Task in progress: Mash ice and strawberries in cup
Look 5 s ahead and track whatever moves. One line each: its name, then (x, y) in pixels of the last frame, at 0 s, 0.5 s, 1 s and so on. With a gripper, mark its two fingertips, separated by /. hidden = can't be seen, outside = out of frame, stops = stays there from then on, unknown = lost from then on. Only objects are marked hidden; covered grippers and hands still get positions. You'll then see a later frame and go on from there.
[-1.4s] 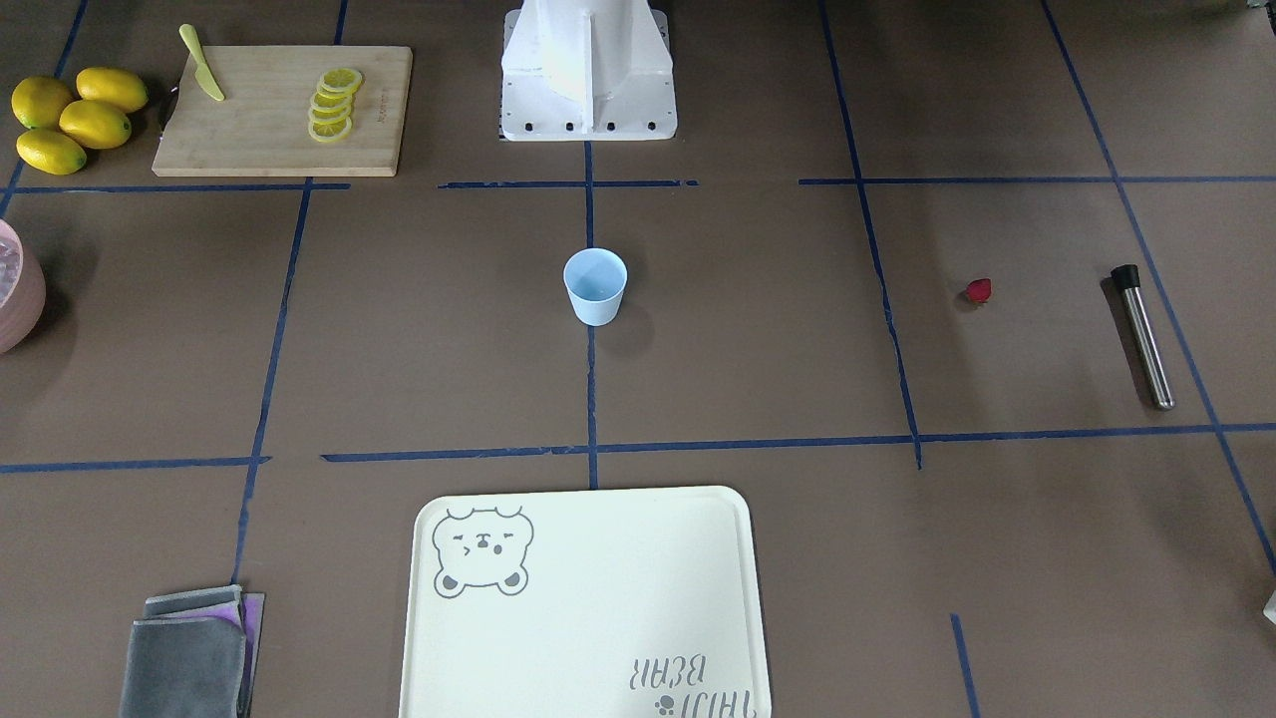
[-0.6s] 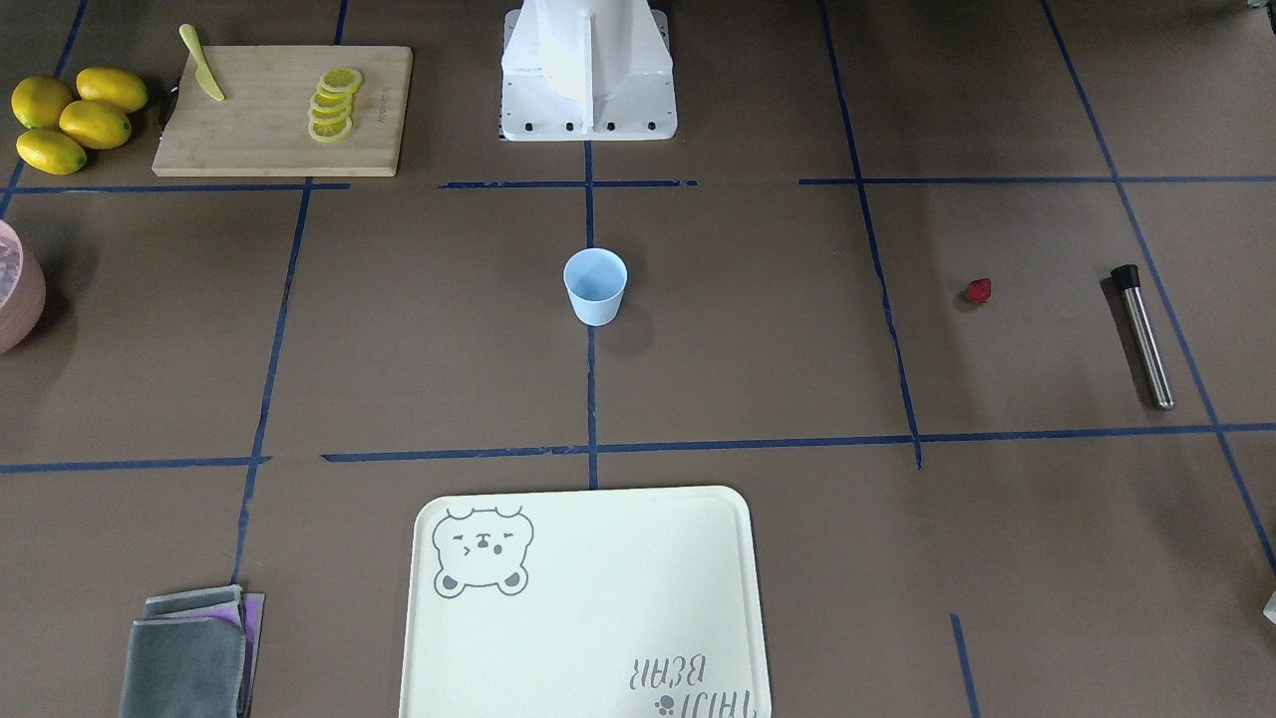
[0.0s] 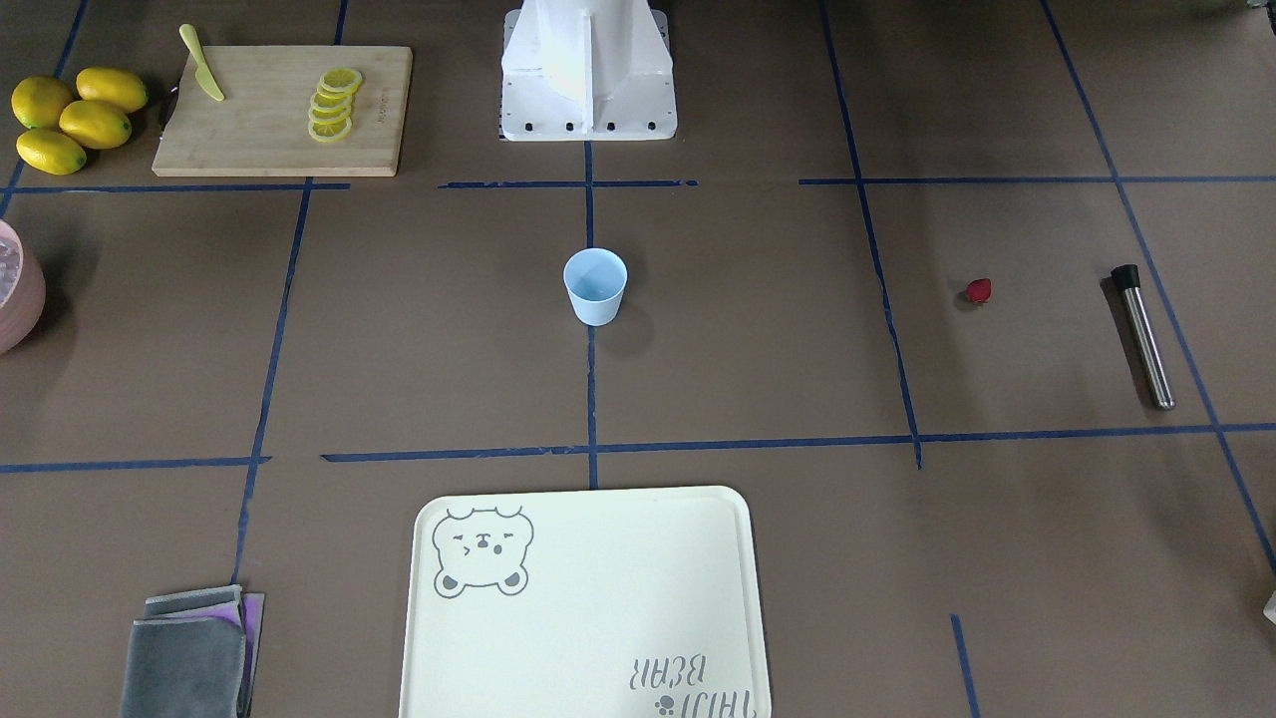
robot's right gripper: outside outside outside outside outside outside outside outside outside (32, 322)/outside (302, 323)/(273, 330)

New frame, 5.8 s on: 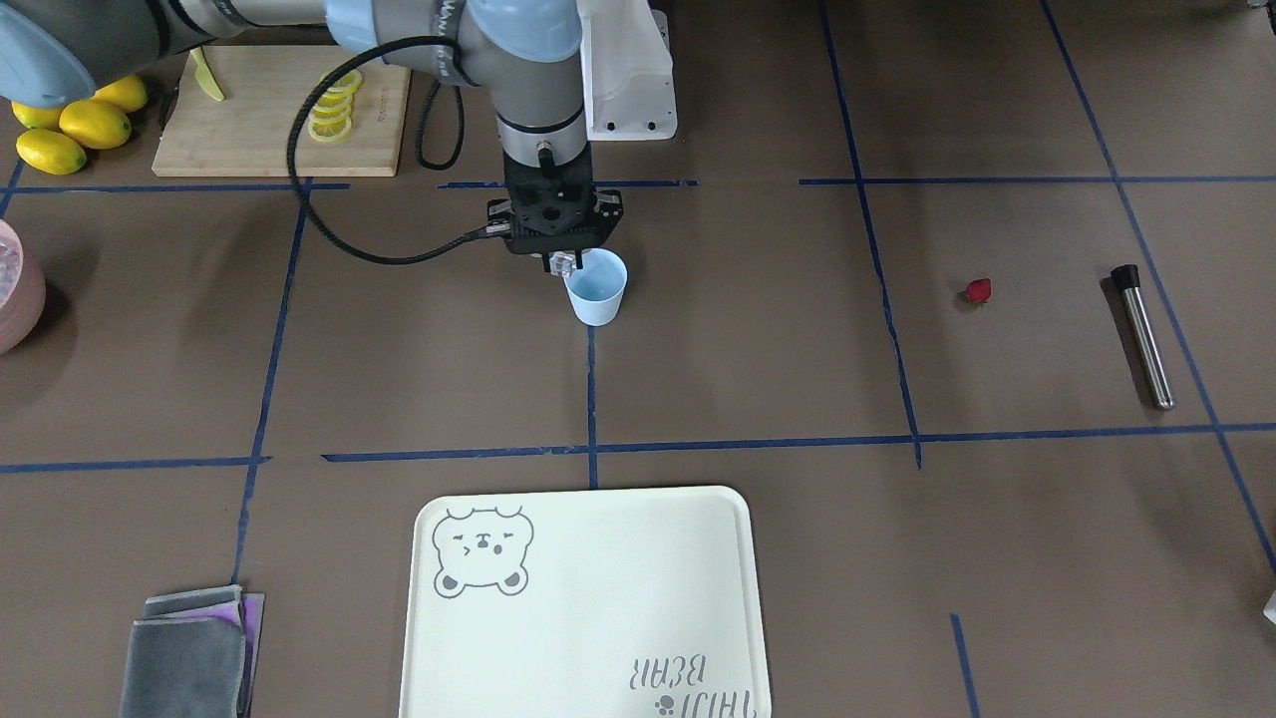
clear ice cube: (562, 261) (580, 254) (588, 265) (592, 276) (592, 286) (592, 297) stops
robot's right gripper: (579, 268)/(553, 270) (600, 258)/(575, 259) (605, 257)/(580, 259) (628, 251)/(569, 256) (575, 276)/(496, 285) (310, 293)/(222, 317) (62, 263)/outside outside outside (7, 255)/outside (11, 253)/outside

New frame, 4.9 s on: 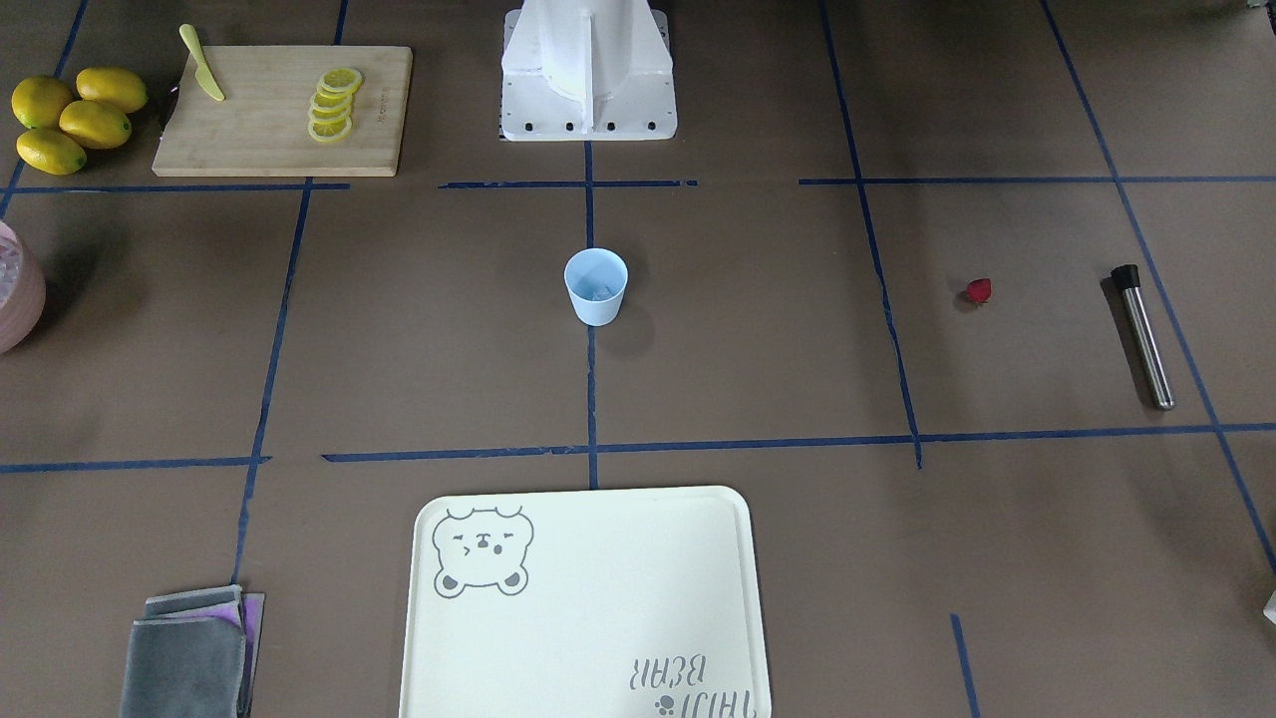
clear ice cube: hidden hidden hidden hidden (26, 307) (220, 306) (365, 303) (461, 299) (556, 295) (596, 293) (596, 293)
robot's right gripper: (12, 253)/outside (11, 251)/outside (3, 262)/outside (5, 263)/outside (35, 287)/(16, 299) (243, 313)/(223, 321) (482, 272)/(463, 276) (615, 273)/(598, 273) (618, 271)/(600, 271) (637, 264)/(578, 267) (645, 263)/(572, 266)

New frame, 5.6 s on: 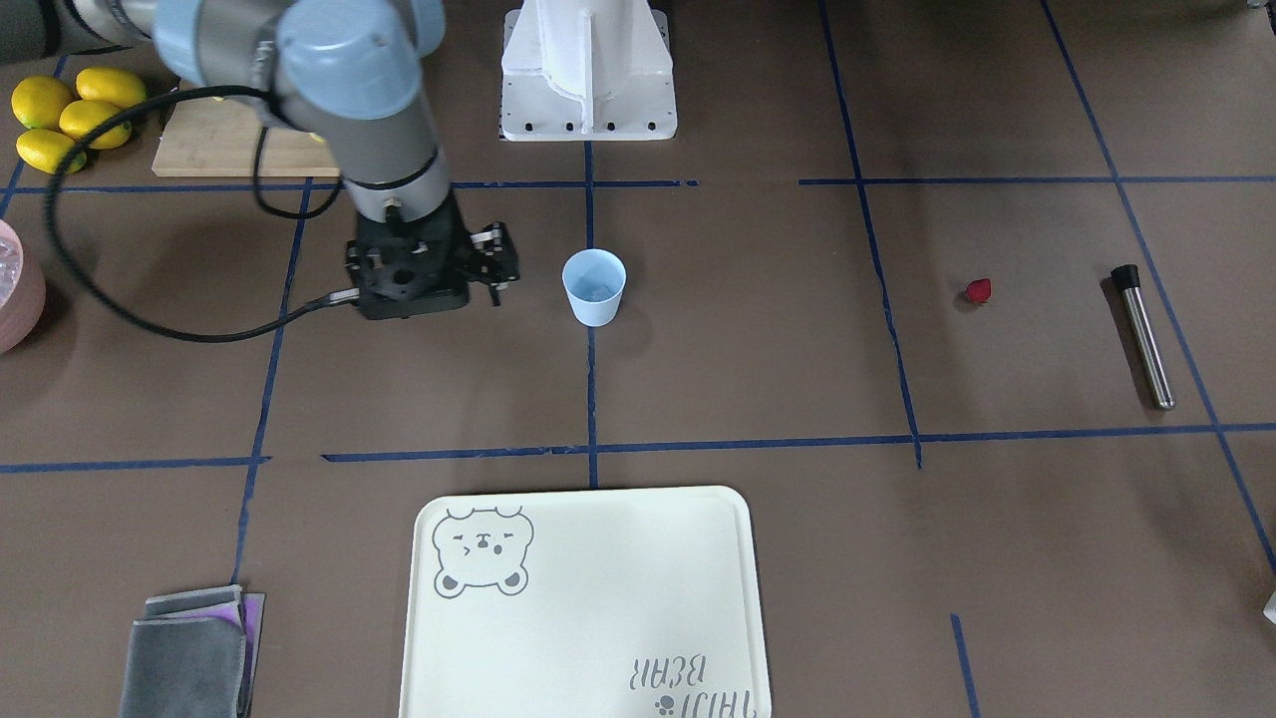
robot's right gripper: (493, 303)/(411, 313) (245, 324)/(153, 351) (7, 282)/outside outside outside outside outside outside outside outside outside

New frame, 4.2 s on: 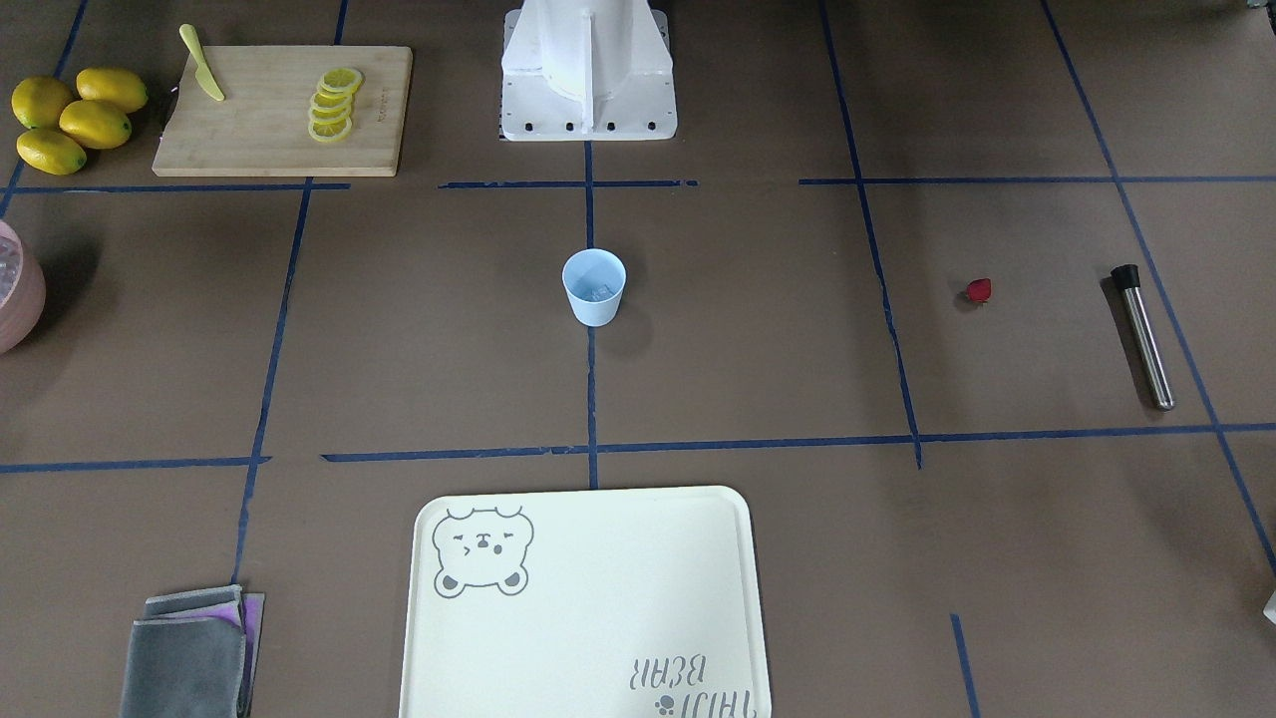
clear ice cube: hidden hidden hidden hidden hidden (379, 293) (481, 291) (592, 289) stops
robot's right gripper: outside outside outside outside (25, 297)/outside (307, 294)/(285, 299) (519, 268)/(499, 270) (603, 261)/(585, 261) (609, 259)/(590, 259) (627, 256)/(572, 255) (550, 311)/(467, 312)

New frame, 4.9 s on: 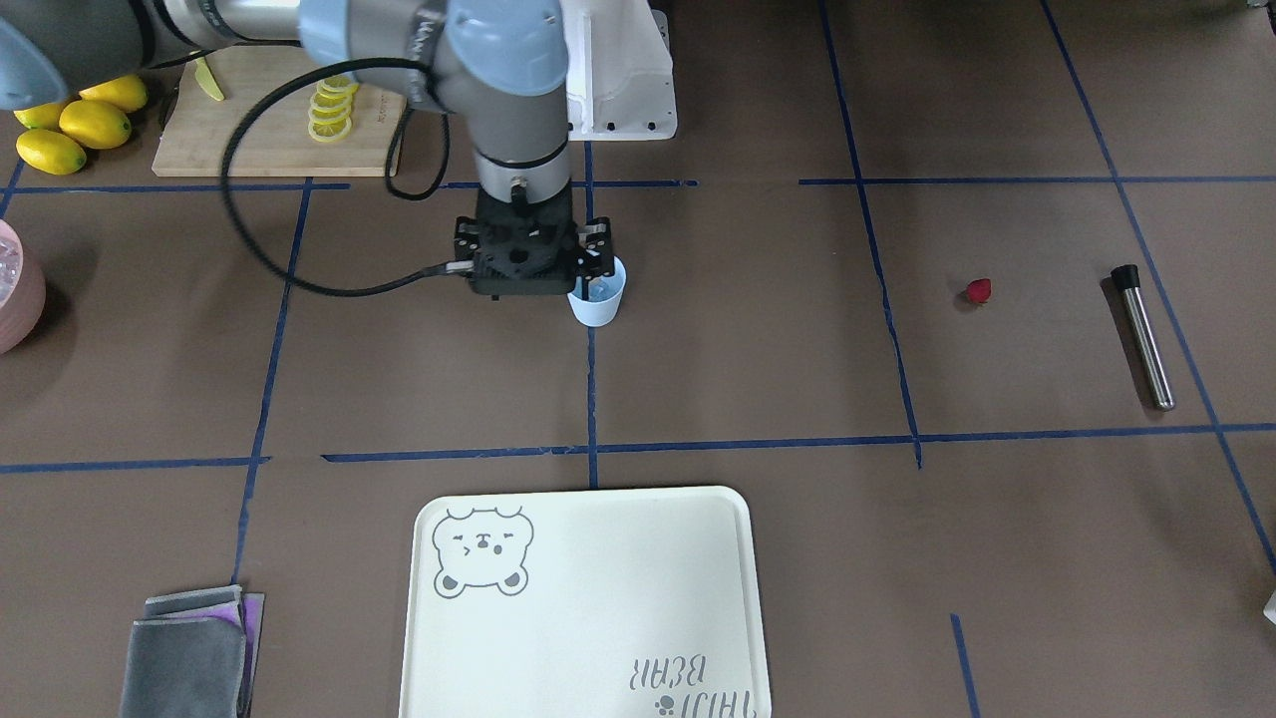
robot's left gripper: outside outside outside outside (1269, 268)/(1186, 252) (1153, 270)/(1079, 260) (1053, 278)/(985, 273) (1027, 293)/(963, 287) (1019, 294)/(958, 288) (1001, 295)/(966, 291) (978, 281)/(957, 278)
robot's right gripper: (583, 296)/(503, 296) (288, 357)/(190, 373) outside outside outside stops

